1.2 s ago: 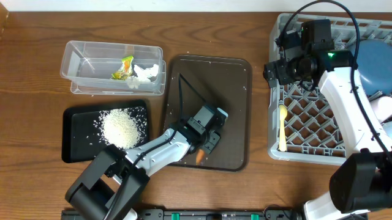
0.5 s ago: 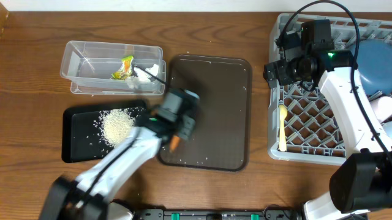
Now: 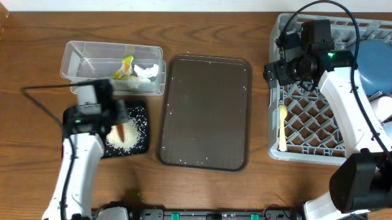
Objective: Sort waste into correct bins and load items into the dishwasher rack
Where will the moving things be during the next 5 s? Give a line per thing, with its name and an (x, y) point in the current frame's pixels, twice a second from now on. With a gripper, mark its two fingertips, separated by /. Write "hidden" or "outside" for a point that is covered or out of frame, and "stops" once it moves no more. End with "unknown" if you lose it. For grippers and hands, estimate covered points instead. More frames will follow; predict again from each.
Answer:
orange carrot: (119, 123) (106, 132) (104, 136) hidden hidden hidden hidden hidden hidden hidden hidden
robot's left gripper: (114, 108)/(120, 106) (96, 125)/(101, 122) (94, 126)/(106, 118) (119, 92)/(134, 89) (124, 106)/(148, 105) (113, 114)/(139, 113) (106, 122)/(138, 121) stops
robot's right gripper: (265, 76)/(294, 67) (265, 77)/(294, 67) (265, 77)/(294, 68) (265, 54)/(296, 49) (311, 75)/(343, 82) (323, 79)/(359, 86) (317, 117)/(352, 127) (310, 135)/(345, 146) (310, 136)/(344, 146) (292, 146)/(325, 150) (300, 122)/(335, 125)

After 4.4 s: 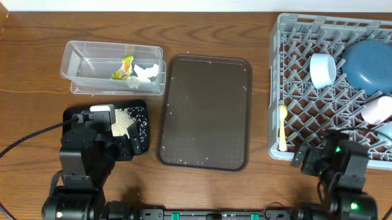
robot's left gripper: (106, 122)/(138, 121) (106, 122)/(138, 121) (106, 122)/(138, 121) (106, 122)/(138, 121) (106, 122)/(138, 121) (106, 122)/(138, 121) (105, 126)/(138, 125) (107, 131)/(137, 130) (104, 122)/(134, 121) (105, 126)/(136, 124) (105, 126)/(136, 124)
robot's right gripper: (296, 146)/(329, 153) (298, 126)/(333, 129) (303, 117)/(340, 120) (298, 123)/(332, 126) stops

